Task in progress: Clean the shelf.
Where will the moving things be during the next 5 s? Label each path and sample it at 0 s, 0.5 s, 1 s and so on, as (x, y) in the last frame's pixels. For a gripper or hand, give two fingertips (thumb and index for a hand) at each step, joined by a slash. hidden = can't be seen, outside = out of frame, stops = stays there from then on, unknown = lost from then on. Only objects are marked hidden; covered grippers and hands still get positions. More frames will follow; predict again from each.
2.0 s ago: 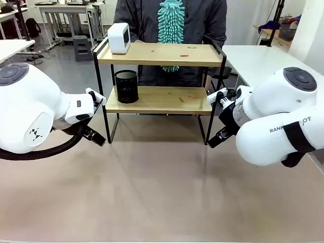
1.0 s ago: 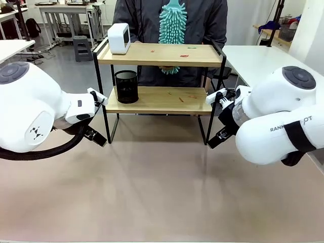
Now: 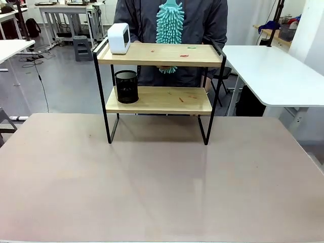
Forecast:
turquoise microfiber duster: (170, 29) (143, 11) (80, 37) (77, 48) (77, 48) (75, 48) (74, 48) (74, 48) (74, 45) (53, 71) (26, 104)
hand on the left: (170, 59)/(173, 65) (148, 31)/(155, 37) (107, 28)/(109, 38) (100, 31)/(102, 44) (100, 31)/(102, 44) (101, 32)/(102, 45) (100, 32)/(101, 45) (100, 32)/(101, 45) (101, 31)/(101, 43) (108, 59)/(107, 68) (116, 93)/(113, 99)
hand on the right: (202, 93)/(206, 100) (201, 93)/(205, 100) (198, 93)/(201, 100) (197, 93)/(199, 100) (197, 93)/(199, 100) (197, 93)/(199, 100) (197, 93)/(199, 100) (196, 93)/(199, 100) (196, 93)/(198, 100) (191, 93)/(194, 100) (186, 93)/(189, 100)
robot's left gripper: outside outside outside outside (25, 22)/(33, 51) (53, 36)/(58, 63) (61, 51)/(62, 57) (65, 56)/(65, 57) (64, 54)/(64, 58) (11, 56)/(12, 60) outside

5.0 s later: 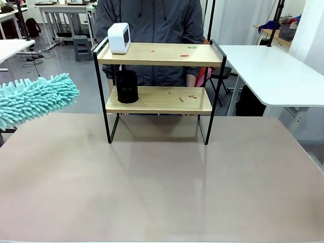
turquoise microfiber duster: (26, 104) (24, 89) (23, 87) (23, 87) (20, 76) (26, 22) (57, 10) (45, 9) (73, 21) (114, 39) (132, 41)
white digital clock: (119, 38) (119, 38) (119, 38) (121, 30) (155, 11) (155, 5) (153, 7) (152, 8) (162, 7) (178, 5) (185, 2)
hand on the left: (116, 93)/(113, 99) (117, 93)/(114, 99) (128, 36)/(110, 28) (133, 21)/(106, 6) (147, 16)/(155, 11) (148, 9)/(161, 5) (147, 11)/(159, 6) (146, 11)/(159, 6) (156, 10)/(170, 5) (170, 7)/(185, 4) (178, 3)/(193, 0)
hand on the right: (186, 93)/(189, 100) (185, 93)/(188, 101) (192, 93)/(195, 100) (206, 102)/(209, 109) (206, 103)/(208, 111) (196, 94)/(199, 102) (193, 93)/(196, 100) (194, 93)/(197, 101) (199, 97)/(201, 104) (206, 103)/(208, 110) (210, 105)/(212, 113)
robot's left gripper: outside outside outside outside outside outside (35, 16)/(32, 20) (6, 9)/(4, 14) (78, 32)/(75, 34) (102, 57)/(98, 58) (121, 57)/(117, 58)

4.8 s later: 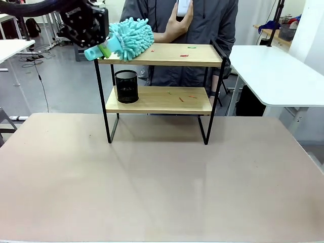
turquoise microfiber duster: (123, 40) (147, 43) (160, 43) (161, 46) (148, 53) (120, 44) (77, 31) (19, 24) (16, 45) stops
white digital clock: (184, 3) (187, 2) (188, 2) (188, 3) (188, 3) (187, 3) (187, 3) (184, 3) (162, 6) (131, 32) (125, 38)
small pink scrap: (152, 51) hidden hidden hidden hidden hidden (169, 157) stops
red scrap: (184, 56) (184, 56) (184, 56) (184, 57) hidden hidden (171, 160) stops
green scrap: (192, 48) (192, 48) (192, 48) hidden hidden hidden (209, 163) stops
hand on the left: (177, 3)/(192, 1) (180, 2)/(194, 0) (182, 2)/(197, 1) (182, 3)/(197, 1) (182, 3)/(196, 1) (181, 3)/(196, 2) (180, 4)/(195, 2) (178, 4)/(192, 2) (153, 4)/(151, 5) (135, 20)/(128, 13) (139, 68)/(117, 69)
robot's left gripper: (111, 58)/(108, 59) (135, 60)/(132, 61) (147, 59)/(143, 60) (140, 61)/(137, 62) (97, 65)/(96, 65) (21, 46)/(24, 47) (1, 22)/(2, 24) outside outside outside outside

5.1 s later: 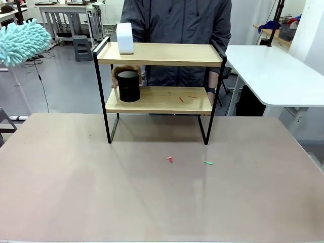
turquoise microfiber duster: (16, 44) (16, 45) (17, 29) (42, 92) (60, 127) (72, 123) (88, 122) (112, 103) (120, 99) (138, 98) (151, 102)
black mesh pen holder: (129, 86) (160, 30) (154, 1) (152, 4) (152, 7) (159, 10) (174, 9) (178, 7) (183, 8) stops
thin red scrap: (181, 100) (181, 100) (181, 100) (181, 100) (181, 100) (181, 100) (181, 100) (181, 100) (181, 100) (181, 100) (187, 104)
hand on the left: (140, 78)/(115, 82) (153, 21)/(153, 19) (143, 0)/(151, 0) (142, 0)/(148, 1) (143, 0)/(147, 1) (150, 0)/(155, 0) (165, 0)/(172, 0) (169, 0)/(178, 2) (174, 1)/(183, 4) stops
hand on the right: (207, 102)/(209, 110) (200, 93)/(203, 101) (195, 92)/(197, 100) (194, 93)/(196, 101) (193, 93)/(196, 101) (197, 95)/(200, 103) (204, 101)/(206, 108) (207, 104)/(209, 111) stops
robot's left gripper: outside outside outside outside outside outside (43, 144)/(43, 143) (84, 126)/(82, 125) (101, 121)/(98, 120) (120, 116)/(117, 116) (134, 121)/(131, 120)

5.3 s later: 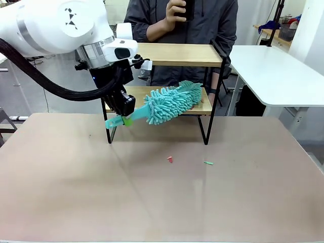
turquoise microfiber duster: (157, 107) (136, 120) (111, 122) (79, 117) (80, 116) (95, 111) (114, 102) (138, 89) (156, 91) (164, 95) (157, 99)
thin red scrap: (192, 107) (193, 136) (193, 148) stops
salmon pink scrap: (202, 100) (206, 104) (206, 104) (206, 104) (206, 104) (206, 104) (206, 104) (206, 104) (206, 104) (206, 104) (201, 118)
robot's left gripper: (131, 125)/(129, 124) (95, 130)/(94, 129) (64, 138)/(64, 136) (12, 140)/(13, 139) (19, 141)/(20, 139) (27, 140)/(28, 138) (75, 122)/(74, 120) (109, 104)/(107, 103) (130, 104)/(128, 103) (136, 105)/(134, 104) (123, 108)/(122, 107)

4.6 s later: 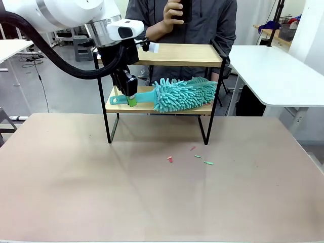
turquoise microfiber duster: (166, 96) (155, 100) (116, 99) (76, 98) (32, 69) (13, 62) (11, 61) (10, 57) (8, 30) (60, 45) (101, 89)
black mesh pen holder: (182, 9) (182, 9) (182, 9) (183, 10) (182, 10) (182, 10) (165, 43) (138, 76) (127, 84) stops
salmon pink scrap: (207, 104) (199, 122) (195, 135) (190, 148) (188, 153) stops
hand on the left: (173, 0)/(181, 1) (173, 0)/(180, 1) (174, 0)/(181, 1) (174, 0)/(181, 1) (174, 0)/(181, 1) (173, 0)/(181, 1) (162, 34)/(161, 37) (146, 71)/(128, 71) (149, 81)/(137, 81) outside outside
robot's left gripper: (135, 107)/(134, 106) (117, 108)/(116, 107) (85, 122)/(85, 120) (11, 127)/(14, 125) outside outside outside outside outside outside (15, 129)/(18, 127)
robot's right gripper: outside outside outside outside outside outside outside outside outside (295, 21)/outside (264, 49)/(265, 24)

